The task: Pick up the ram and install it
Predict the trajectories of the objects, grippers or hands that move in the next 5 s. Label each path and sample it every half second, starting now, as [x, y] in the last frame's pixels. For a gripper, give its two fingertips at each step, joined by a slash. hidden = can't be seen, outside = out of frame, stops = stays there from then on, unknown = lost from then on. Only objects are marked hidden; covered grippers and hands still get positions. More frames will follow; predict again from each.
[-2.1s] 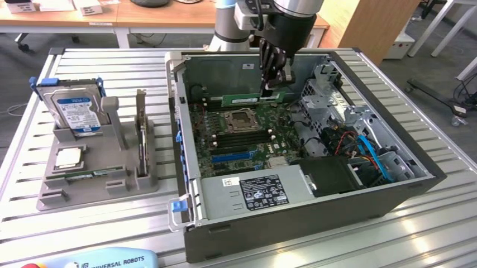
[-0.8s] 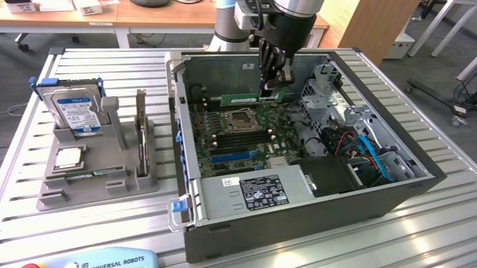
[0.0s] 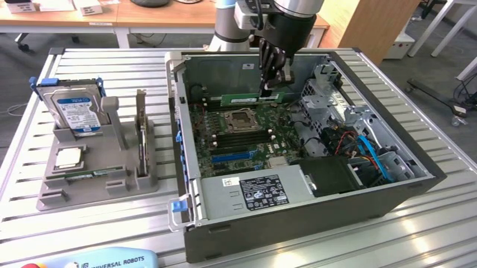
black robot gripper: [266, 97]/[265, 94] [266, 98]/[265, 95] [265, 100]/[264, 97] [265, 102]/[264, 99] [265, 102]/[264, 99] [266, 102]/[265, 99] [267, 103]/[266, 100] [266, 103]/[266, 100] stops

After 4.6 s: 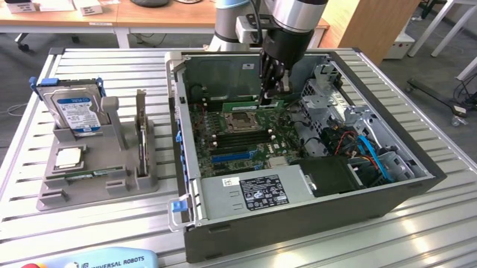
green RAM stick: [253, 107] [253, 110] [253, 111] [252, 112] [252, 113] [252, 114] stops
black robot gripper: [266, 105]/[265, 102] [266, 107]/[265, 104] [265, 108]/[264, 105] [265, 109]/[264, 106] [265, 110]/[264, 107] [264, 111]/[264, 108] [264, 112]/[263, 109] stops

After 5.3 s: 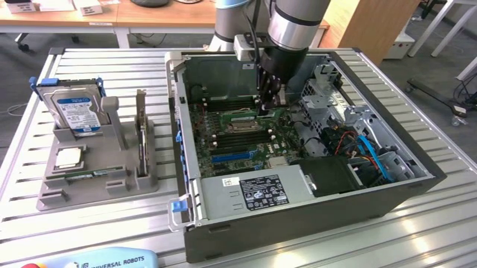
green RAM stick: [250, 118] [250, 118] [250, 119] [250, 120] [250, 122] [249, 124] [250, 125] stops
black robot gripper: [262, 115]/[262, 112] [263, 116]/[262, 113] [263, 117]/[262, 114] [263, 118]/[262, 115] [263, 120]/[262, 117] [262, 122]/[262, 119] [262, 123]/[261, 120] stops

